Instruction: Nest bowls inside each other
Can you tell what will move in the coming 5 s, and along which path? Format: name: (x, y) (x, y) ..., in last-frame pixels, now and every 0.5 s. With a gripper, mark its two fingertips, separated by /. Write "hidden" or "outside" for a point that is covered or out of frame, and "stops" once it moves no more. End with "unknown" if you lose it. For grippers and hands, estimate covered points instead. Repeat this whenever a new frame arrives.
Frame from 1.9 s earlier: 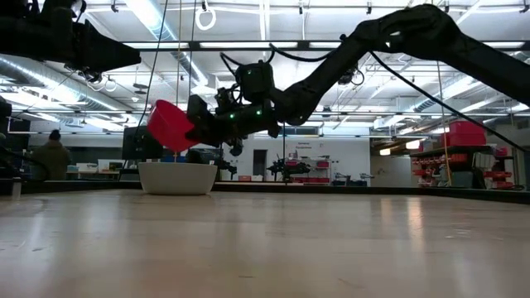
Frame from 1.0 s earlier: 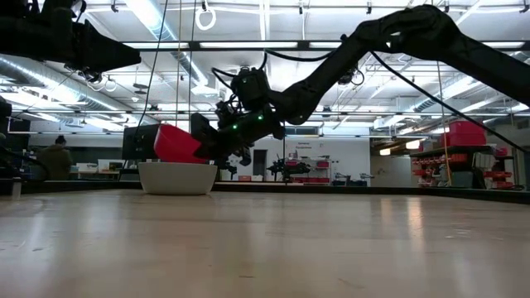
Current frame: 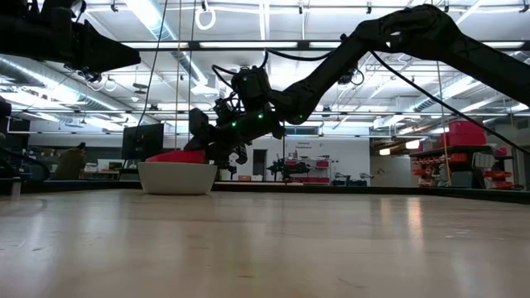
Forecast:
robot's left gripper: (138, 60)/(137, 55) (138, 60)/(137, 55) (138, 64)/(137, 59) (128, 79)/(112, 62) (101, 89)/(69, 60) (45, 55)/outside (16, 57)/outside outside outside outside outside
robot's right gripper: (183, 150)/(194, 156) (183, 134)/(195, 142) (181, 126)/(182, 126) (245, 67)/(245, 67) (314, 73)/(316, 75) (336, 61)/(344, 71) (416, 59)/(417, 72) (418, 55)/(417, 70) stops

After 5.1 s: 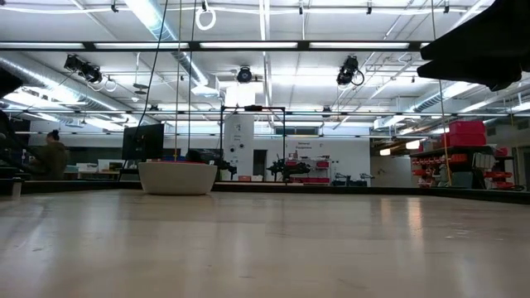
blue bowl: hidden hidden hidden hidden (8, 151) (35, 55) (39, 48) (44, 41) (89, 46) (143, 77) (177, 102)
robot's left gripper: outside outside outside outside (41, 120)/(41, 120) (81, 57)/(81, 57) (43, 29)/(43, 29) (81, 35)/(81, 35) (136, 54)/(136, 54) (164, 87)/(164, 87) (188, 104)/(188, 104)

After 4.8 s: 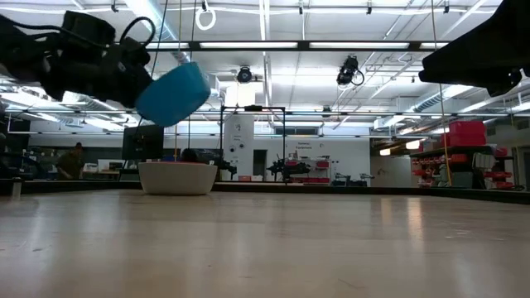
blue bowl: (173, 94) (182, 113) (177, 126) (177, 132) (177, 138) (175, 145) (176, 148) (175, 153) (173, 155) (177, 167) (179, 171)
robot's left gripper: (181, 95)/(181, 95) (182, 109)/(182, 109) (172, 117)/(172, 117) (176, 122)/(176, 122) (173, 130)/(173, 130) (170, 137)/(170, 137) (170, 142)/(170, 142) (170, 143)/(170, 143) (168, 145)/(168, 145) (173, 152)/(173, 152) (176, 156)/(176, 156)

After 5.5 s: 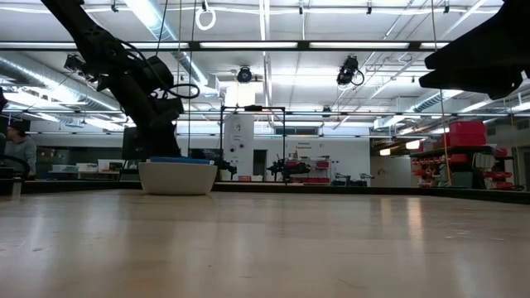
robot's left gripper: (174, 157)/(178, 155) (189, 125)/(193, 119) (177, 40)/(170, 22) outside (96, 5)/outside (123, 34)/(91, 6) (137, 74)/(120, 56) (139, 84)/(125, 68) (138, 83)/(122, 68) (140, 82)/(126, 65) (141, 94)/(128, 79)
robot's right gripper: (425, 65)/(420, 82) (425, 65)/(420, 82) (423, 65)/(419, 79) (422, 59)/(417, 69) outside/(456, 9) outside outside outside/(526, 71) (461, 46)/(455, 51) (413, 69)/(407, 72) (398, 49)/(393, 53)

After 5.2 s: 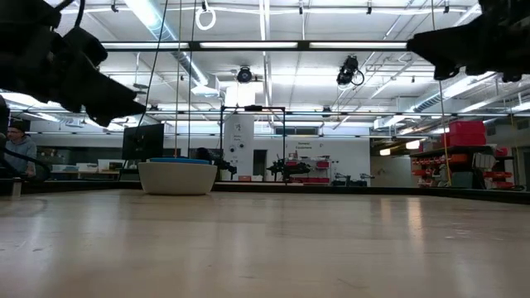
robot's left gripper: (143, 108)/(133, 95) (145, 115)/(138, 104) (146, 113)/(138, 101) (146, 113)/(138, 101) (146, 113)/(138, 101) (146, 113)/(138, 101) (145, 113)/(137, 100) (145, 113)/(136, 100) (144, 114)/(135, 101) (147, 93)/(135, 78) (131, 78)/(112, 60)
robot's right gripper: (410, 42)/(404, 46) (461, 33)/(450, 39) (477, 46)/(462, 52) (473, 47)/(460, 52) (428, 70)/(424, 72) (434, 66)/(425, 70) (431, 65)/(422, 69) (436, 58)/(426, 62) (430, 68)/(421, 72) (429, 91)/(420, 95) (436, 87)/(424, 91)

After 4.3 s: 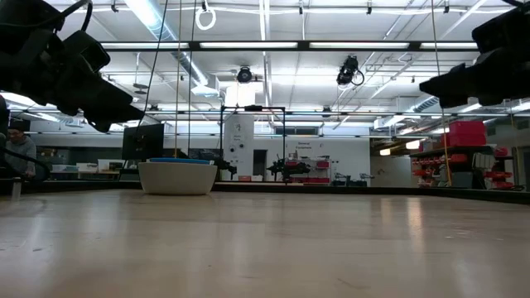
robot's left gripper: (142, 113)/(130, 99) (142, 89)/(128, 74) (126, 74)/(104, 55) (127, 69)/(105, 50) (129, 79)/(107, 62) (138, 86)/(123, 70) (138, 80)/(121, 64) stops
robot's right gripper: (429, 86)/(420, 90) (432, 88)/(422, 92) (436, 86)/(424, 90) (444, 81)/(430, 86) (451, 77)/(436, 83) (452, 77)/(436, 84) (452, 77)/(436, 84) (435, 68)/(423, 73) (409, 82)/(404, 85) (429, 86)/(417, 92) (422, 88)/(412, 93)

